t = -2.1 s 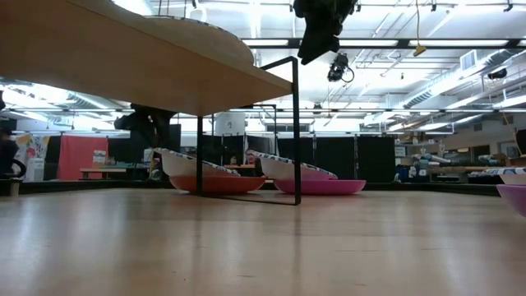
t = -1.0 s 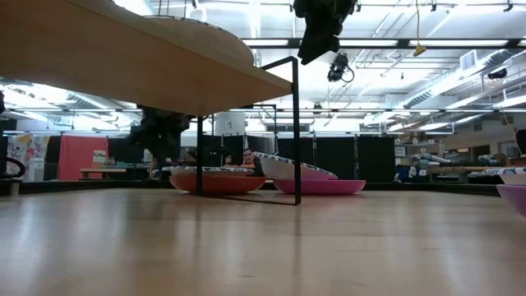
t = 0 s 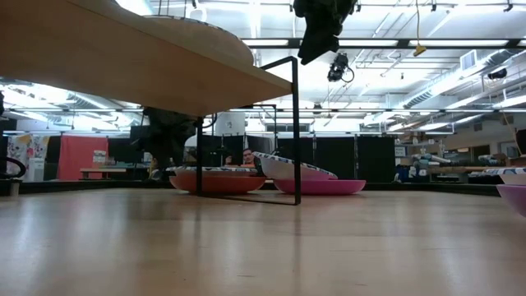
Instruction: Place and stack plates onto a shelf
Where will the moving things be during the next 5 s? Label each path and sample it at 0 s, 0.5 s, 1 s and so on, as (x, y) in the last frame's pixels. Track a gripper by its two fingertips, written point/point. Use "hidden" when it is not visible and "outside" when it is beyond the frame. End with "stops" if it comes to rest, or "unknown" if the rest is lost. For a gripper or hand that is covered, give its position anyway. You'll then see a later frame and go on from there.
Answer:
white paper plate with patterned rim: (211, 176) (212, 176) (210, 171) (209, 168) (208, 152) (207, 124) (205, 85) (198, 33) (189, 5) (185, 1) (180, 13)
robot's left gripper: (170, 177)/(179, 172) (171, 176)/(178, 173) (173, 175)/(174, 175) (174, 171)/(174, 171) (174, 149)/(174, 149) (171, 124)/(171, 123) (168, 98)/(169, 98) (163, 49)/(163, 49) (148, 16)/(148, 16) outside (136, 17)/(136, 17)

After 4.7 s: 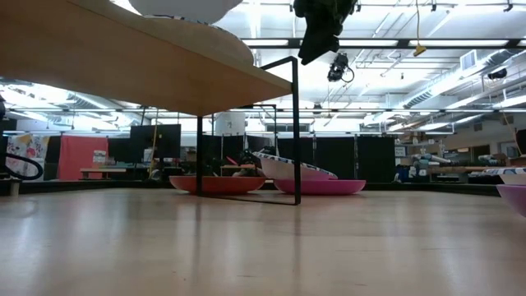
white paper plate with patterned rim: (184, 2) (178, 20) (177, 32) (179, 40) stops
robot's left gripper: (130, 1)/(130, 1) (138, 28)/(139, 28) (141, 41)/(142, 41) (138, 44)/(145, 37) (138, 51)/(150, 38) (162, 57)/(168, 43) (198, 50)/(202, 36) stops
robot's right gripper: (300, 57)/(302, 64) (300, 57)/(303, 64) (300, 57)/(304, 64) (300, 57)/(304, 64) (304, 59)/(307, 66) (307, 60)/(309, 67) (308, 62)/(311, 68) (308, 72)/(312, 76) (312, 99)/(318, 101) (312, 126)/(316, 129) (304, 128)/(308, 133)

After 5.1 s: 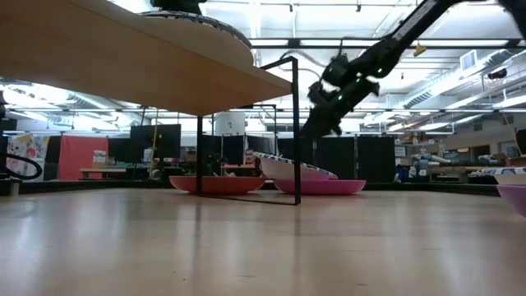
white paper plate with patterned rim: (294, 169) (294, 169) (294, 169) (294, 170) (292, 172) (289, 173) (289, 170) (289, 140) (288, 81) (288, 21) (278, 2)
pink plastic plate: (320, 187) (320, 187) (320, 187) (318, 185) (315, 181) (312, 178) (313, 182) (315, 187) stops
robot's left gripper: (200, 49)/(205, 35) (200, 49)/(205, 35) (200, 49)/(205, 35) (200, 49)/(204, 35) (198, 45)/(203, 31) (178, 14)/outside (160, 30)/(160, 15) (167, 48)/(165, 35) (173, 48)/(172, 35) stops
robot's right gripper: (298, 135)/(302, 139) (289, 157)/(293, 162) (289, 168)/(293, 172) (291, 170)/(295, 173) (292, 171)/(293, 172) (293, 171)/(293, 172) (292, 170)/(292, 170) (293, 134)/(293, 135) (302, 73)/(302, 73) (298, 32)/(298, 33) (280, 0)/(280, 1)

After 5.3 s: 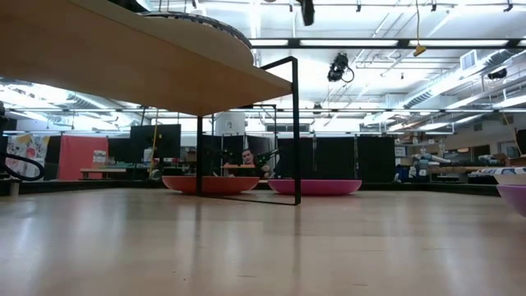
white paper plate with patterned rim: hidden (209, 9) (202, 18) (198, 24) (198, 25) (198, 25) (198, 31) (196, 29) (196, 29) (197, 29) (191, 26)
robot's left gripper: (173, 47)/(172, 35) (173, 47)/(172, 35) (173, 48)/(173, 36) (172, 54)/(174, 44) (170, 57)/(174, 49) stops
robot's right gripper: outside (231, 6)/(231, 7) (217, 27)/(217, 28) (216, 30)/(216, 31) (217, 31)/(217, 32) (217, 31)/(217, 32) (216, 25)/(217, 37) (211, 8)/(214, 28) (216, 9)/(220, 32) (232, 36)/(235, 55) (228, 43)/(230, 61)

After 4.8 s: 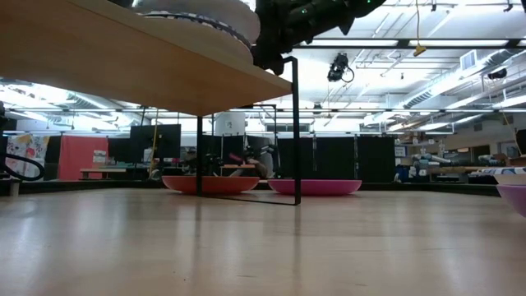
white paper plate with patterned rim: (194, 22) (185, 35) stops
pink plastic plate: (315, 187) (315, 187) (315, 187) (315, 187) (315, 187) (315, 187) (315, 187) (314, 187) (311, 187) (307, 184) (290, 158)
robot's right gripper: (230, 43)/(233, 61) (228, 38)/(231, 54) (264, 36)/(269, 48) (315, 99)/(324, 103) (324, 155)/(334, 160) (328, 182)/(339, 185) (329, 183)/(337, 185) (332, 184)/(334, 184) (333, 184)/(333, 184) (329, 179)/(329, 179) (320, 164)/(320, 164)

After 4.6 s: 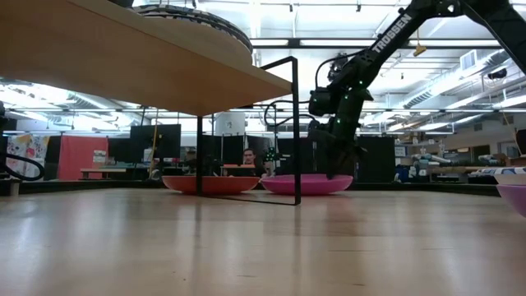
pink plastic plate: (307, 184) (287, 154) (268, 123) (249, 97) (241, 91) hidden hidden hidden hidden hidden (242, 67)
robot's left gripper: (168, 59)/(172, 52) (168, 59)/(172, 52) (165, 57)/(171, 50) (177, 47)/(184, 39) (200, 45)/(208, 39) (206, 60)/(216, 57) (205, 66)/(212, 64) (208, 65)/(208, 65) (209, 65)/(210, 65) (208, 66)/(209, 66) (211, 70)/(211, 70)
robot's right gripper: (328, 178)/(328, 178) (318, 160)/(318, 160) (295, 120)/(295, 120) (278, 101)/(278, 101) (271, 93)/(271, 93) (263, 85)/(263, 85) (263, 85)/(263, 85) (263, 85)/(263, 85) (262, 84)/(264, 85) (261, 82)/(268, 87) (271, 54)/(277, 60)

